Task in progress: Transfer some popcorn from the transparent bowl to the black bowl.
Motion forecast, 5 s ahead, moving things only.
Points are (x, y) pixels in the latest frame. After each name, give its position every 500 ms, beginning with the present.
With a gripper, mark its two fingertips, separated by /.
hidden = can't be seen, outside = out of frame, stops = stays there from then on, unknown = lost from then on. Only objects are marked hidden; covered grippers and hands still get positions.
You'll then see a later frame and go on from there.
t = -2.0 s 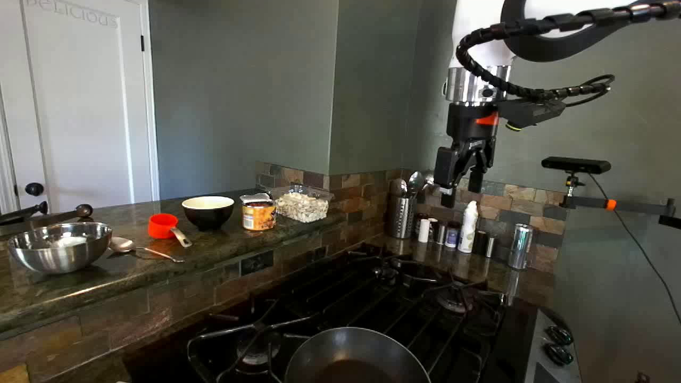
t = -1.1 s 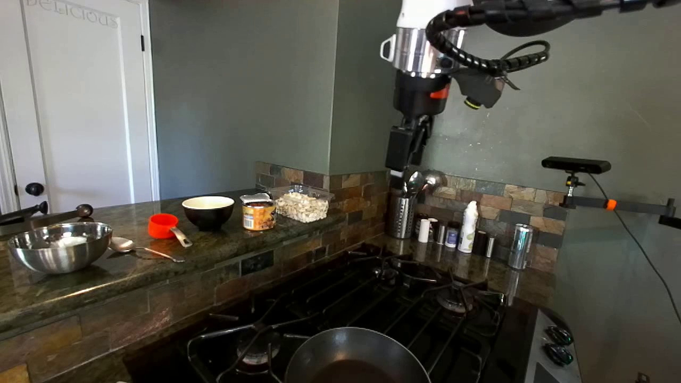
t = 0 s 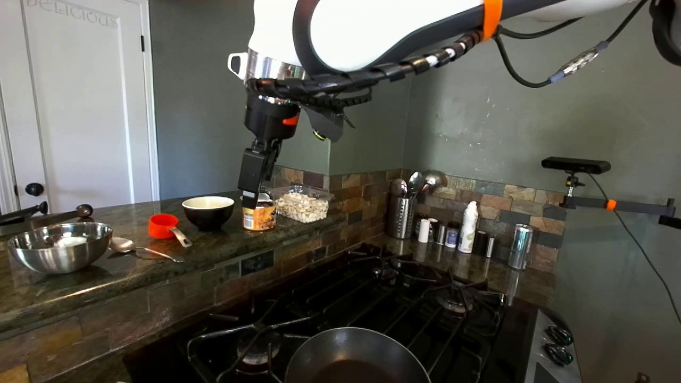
gripper: (264, 179)/(250, 205) (263, 178)/(249, 203) (252, 176)/(236, 199) (273, 177)/(254, 195) (298, 167)/(279, 181) (314, 172)/(291, 185) (330, 172)/(302, 180) (332, 172)/(305, 179) (342, 174)/(315, 178) (329, 181)/(300, 182) (324, 187)/(296, 188)

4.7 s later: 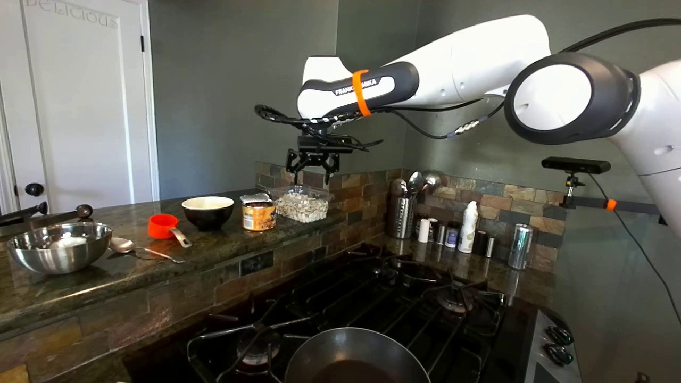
white popcorn clump: (301, 203) (301, 203) (301, 203) (301, 203) (301, 203) (301, 201) (301, 200) (300, 195) (299, 190) stops
gripper: (326, 183)/(298, 184) (323, 189)/(295, 190) (315, 197)/(298, 197) (314, 199)/(293, 199) (315, 203)/(292, 204) (307, 204)/(300, 205) (306, 204)/(300, 204) (303, 193)/(297, 193) stops

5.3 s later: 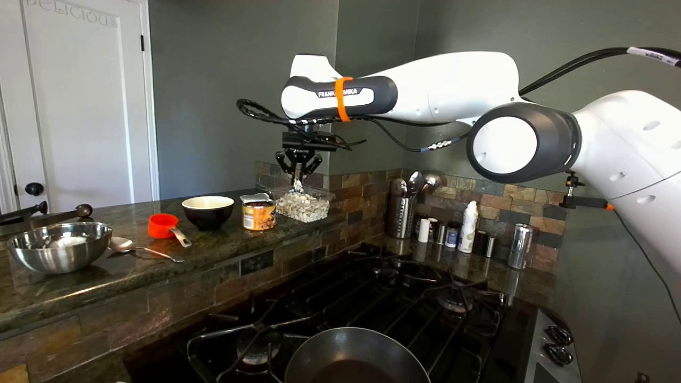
white popcorn clump: (298, 185) (285, 173) (267, 170) (248, 170) (236, 174) (227, 178) (217, 183) (213, 188) hidden hidden hidden
gripper: (300, 184)/(294, 184) (287, 172)/(281, 171) (266, 167)/(260, 167) (249, 169)/(242, 169) (236, 175)/(229, 175) (227, 178)/(221, 179) (216, 181)/(210, 182) (213, 186)/(207, 187) (211, 191)/(204, 193) (220, 190)/(196, 195) (228, 177)/(196, 182)

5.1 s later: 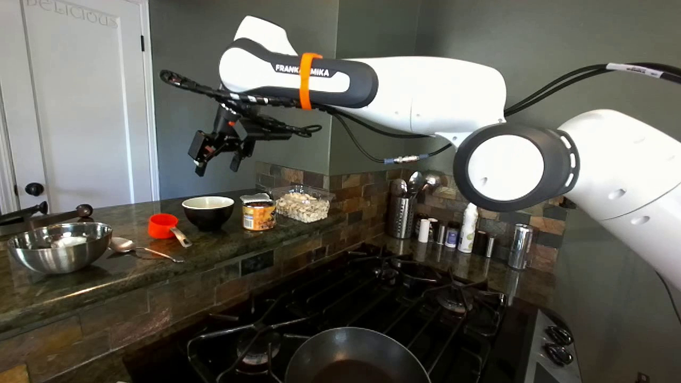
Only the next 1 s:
gripper: (233, 171)/(202, 176) (263, 158)/(234, 162) (266, 156)/(236, 160)

